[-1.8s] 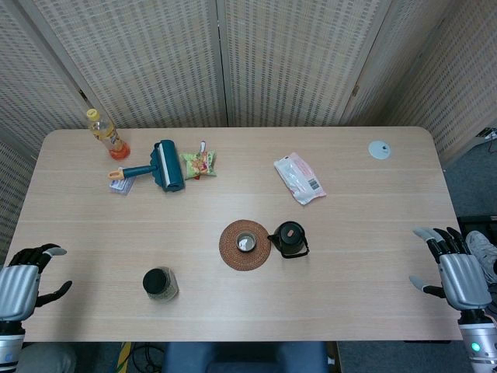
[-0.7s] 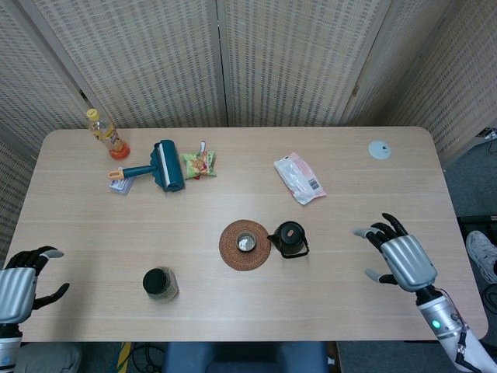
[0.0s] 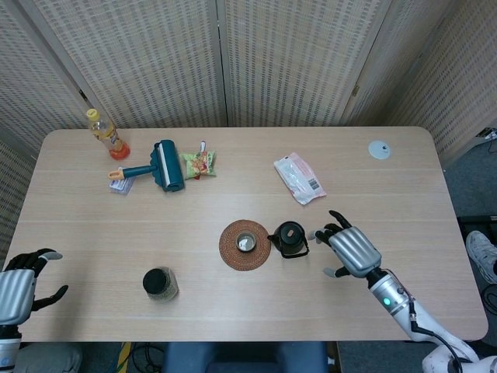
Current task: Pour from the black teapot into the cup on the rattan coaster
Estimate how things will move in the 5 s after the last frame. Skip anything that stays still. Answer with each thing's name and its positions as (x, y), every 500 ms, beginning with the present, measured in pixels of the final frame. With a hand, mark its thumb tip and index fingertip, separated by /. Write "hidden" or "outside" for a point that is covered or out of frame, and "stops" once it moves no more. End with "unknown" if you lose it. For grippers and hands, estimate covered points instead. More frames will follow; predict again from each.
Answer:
right robot hand: (325, 270)/(308, 237) (314, 270)/(297, 242) (305, 271)/(289, 245) (291, 274)/(286, 245) (286, 273)/(289, 248) (282, 274)/(290, 251) (282, 278)/(290, 253) (284, 282)/(292, 256) (287, 286)/(294, 259) (290, 288)/(295, 260) (292, 287)/(294, 260)

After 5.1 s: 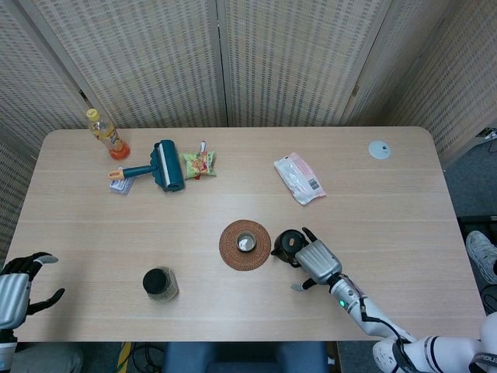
black teapot: (291, 247) (291, 247) (294, 253) (295, 255) (298, 249) (306, 239) (304, 237) (299, 235) (293, 234) (287, 233) (281, 232)
right robot hand: (292, 287)/(294, 260) (290, 280)/(291, 254) (281, 270)/(292, 251) (278, 255)/(292, 247) (283, 242)/(293, 242) (288, 238)/(296, 238) (286, 237)/(294, 237) (282, 235)/(290, 235) (276, 234)/(283, 234) (270, 234)/(278, 234) (263, 233)/(271, 233)

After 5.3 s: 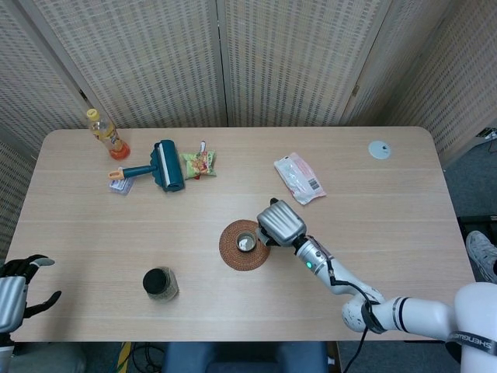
black teapot: (276, 229) (270, 222) (265, 219) (263, 217) (262, 215) (262, 214) (262, 214) (260, 216) (261, 219) (266, 224) (281, 228)
left robot hand: (61, 292)/(54, 263) (55, 295)/(48, 265) (51, 297)/(43, 268) (49, 298)/(41, 269) (48, 299)/(39, 270) (47, 299)/(38, 270) (47, 299)/(37, 270) (46, 300)/(36, 270) (47, 299)/(38, 270) (50, 298)/(43, 268) (56, 296)/(49, 267)
right robot hand: (258, 230)/(265, 230) (248, 242)/(252, 227) (245, 245)/(246, 228) (244, 245)/(244, 228) (244, 245)/(243, 229) (245, 246)/(243, 229) (244, 246)/(243, 230) (244, 247)/(242, 232) (243, 247)/(243, 232) (244, 246)/(247, 230) (263, 227)/(273, 224)

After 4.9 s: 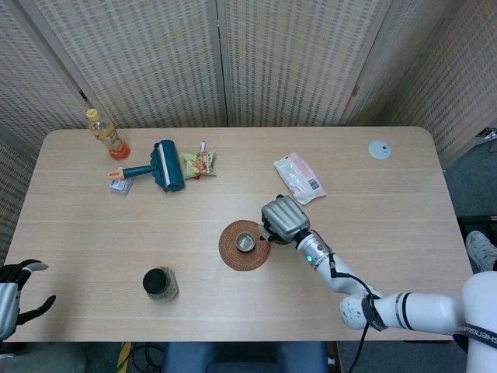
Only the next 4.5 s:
black teapot: (280, 228) (286, 228) (297, 228) (302, 226) stops
left robot hand: (55, 296)/(48, 267) (60, 297)/(53, 267) (61, 298)/(54, 268) (62, 298)/(56, 269) (63, 299)/(57, 269) (62, 299)/(56, 269) (62, 297)/(56, 267) (62, 293)/(55, 263) (65, 291)/(59, 261) (70, 289)/(64, 259)
right robot hand: (259, 225)/(269, 224) (280, 235)/(292, 223) (287, 233)/(302, 222) (290, 234)/(303, 221) (291, 236)/(301, 221) (291, 237)/(297, 215) (296, 234)/(294, 202) (332, 230)/(322, 196) (367, 242)/(360, 208) (395, 261)/(394, 228)

